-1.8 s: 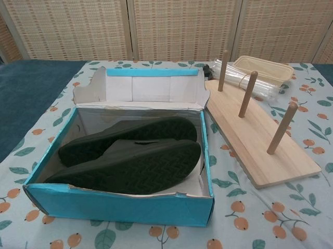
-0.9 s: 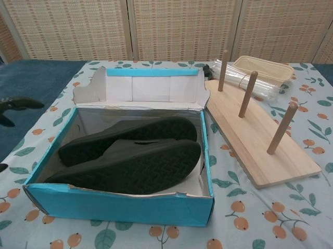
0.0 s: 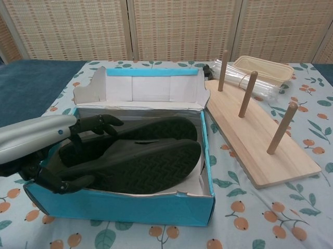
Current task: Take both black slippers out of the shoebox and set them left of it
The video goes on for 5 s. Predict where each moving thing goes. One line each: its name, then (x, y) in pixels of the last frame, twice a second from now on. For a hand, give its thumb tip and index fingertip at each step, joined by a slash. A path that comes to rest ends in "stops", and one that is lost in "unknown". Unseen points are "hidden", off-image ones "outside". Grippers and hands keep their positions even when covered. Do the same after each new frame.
black slipper: (129, 168) (138, 167) (135, 166) (133, 168) (133, 161) (112, 130) (65, 63) (11, 46) (0, 80) (3, 106) (17, 124)
black slipper: (130, 141) (138, 141) (138, 141) (137, 141) (138, 141) (137, 143) (138, 149) stops
turquoise shoebox: (129, 153) (139, 151) (139, 151) (139, 153) (138, 152) (136, 151) stops
five-fingered robot hand: (94, 178)/(123, 123) (110, 181)/(135, 141) (111, 179)/(133, 147) (107, 183)/(127, 151) (108, 165)/(131, 138) (98, 122)/(120, 101) (41, 47)/(61, 29) outside outside outside outside

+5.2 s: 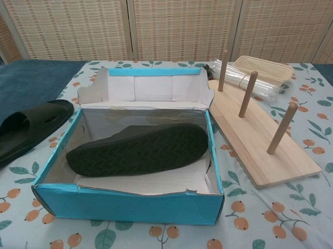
black slipper: (25, 132) (25, 132) (25, 132) (25, 132) (25, 132) (25, 132) (25, 132) (25, 132) (25, 132) (25, 132) (29, 139)
black slipper: (138, 150) (138, 150) (138, 150) (137, 151) (133, 152) (130, 134) (85, 86) (0, 26) (0, 62) (13, 95) (27, 103)
turquoise shoebox: (136, 151) (136, 151) (136, 151) (134, 152) (129, 154) (131, 152) (135, 150) stops
five-fingered robot hand: outside outside outside (74, 157)/(100, 101) (93, 168)/(109, 128) (102, 145)/(111, 116) outside outside outside outside outside

